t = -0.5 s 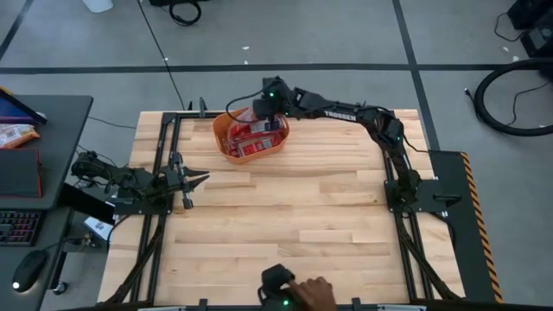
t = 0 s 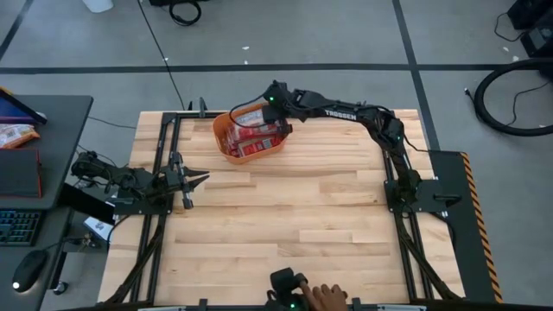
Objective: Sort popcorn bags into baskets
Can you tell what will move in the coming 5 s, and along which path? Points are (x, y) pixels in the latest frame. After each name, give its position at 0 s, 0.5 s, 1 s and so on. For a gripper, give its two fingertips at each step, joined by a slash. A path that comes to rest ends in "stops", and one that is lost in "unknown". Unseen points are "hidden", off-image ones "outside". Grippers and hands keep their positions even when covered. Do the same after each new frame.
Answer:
robot's left gripper: (209, 172)/(210, 175) (209, 172)/(210, 175) (208, 173)/(208, 176) (208, 174)/(209, 177) (208, 174)/(209, 177) (208, 174)/(209, 177) (208, 174)/(209, 177) (206, 171)/(206, 174) (199, 165)/(201, 168) (196, 181)/(197, 184) (203, 179)/(204, 183)
robot's right gripper: (273, 110)/(273, 108) (279, 113)/(278, 108) (291, 134)/(292, 131) (297, 162)/(299, 159) (311, 168)/(313, 165) (320, 166)/(322, 164) (334, 160)/(335, 158) (340, 161)/(340, 159) stops

